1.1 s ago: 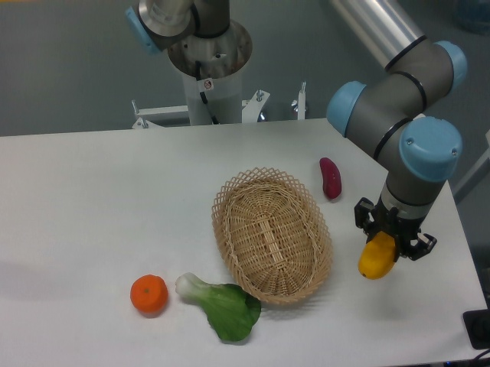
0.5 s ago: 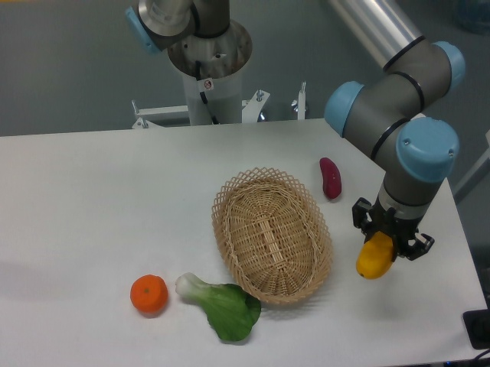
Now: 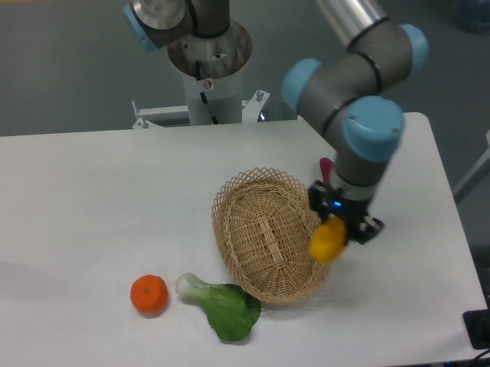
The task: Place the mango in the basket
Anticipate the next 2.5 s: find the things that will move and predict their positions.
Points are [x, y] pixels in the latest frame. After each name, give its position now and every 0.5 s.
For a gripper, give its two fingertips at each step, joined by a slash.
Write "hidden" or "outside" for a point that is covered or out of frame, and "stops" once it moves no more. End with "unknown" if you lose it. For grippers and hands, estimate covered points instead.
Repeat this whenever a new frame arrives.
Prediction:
yellow mango: [330, 238] [269, 220] [246, 215] [255, 213] stops
gripper: [344, 238]/[327, 227] [283, 221]/[269, 210] [262, 220]/[239, 196] [275, 227]/[246, 199] [349, 238]/[313, 212] [396, 253]/[355, 225]

